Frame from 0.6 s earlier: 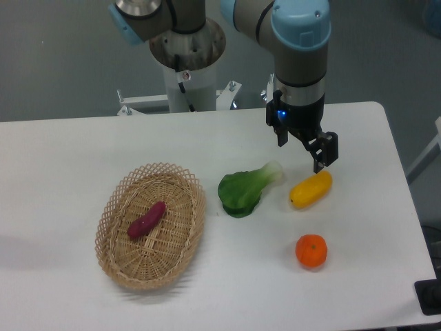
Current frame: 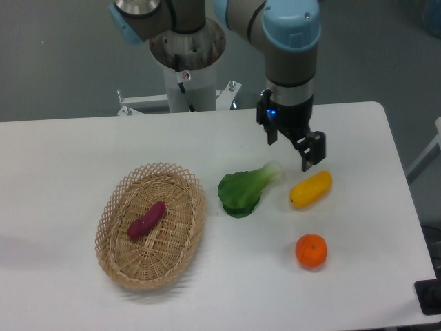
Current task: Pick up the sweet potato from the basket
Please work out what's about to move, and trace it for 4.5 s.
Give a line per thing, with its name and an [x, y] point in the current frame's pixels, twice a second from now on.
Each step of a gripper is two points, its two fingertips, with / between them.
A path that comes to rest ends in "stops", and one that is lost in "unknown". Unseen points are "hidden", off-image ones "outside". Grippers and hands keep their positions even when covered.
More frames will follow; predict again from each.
purple sweet potato: [147, 221] [147, 221] [147, 221] [146, 220] [145, 220] [145, 219] [145, 223] [195, 235] [273, 197] [306, 174]
gripper: [308, 167]/[276, 142] [255, 178]/[219, 159] [190, 213]/[156, 194] [167, 223]/[139, 202] [164, 223]/[138, 202] [156, 221]/[146, 212] [154, 222]/[148, 217] [203, 236]/[196, 231] [288, 195]/[279, 190] [323, 169]/[315, 163]

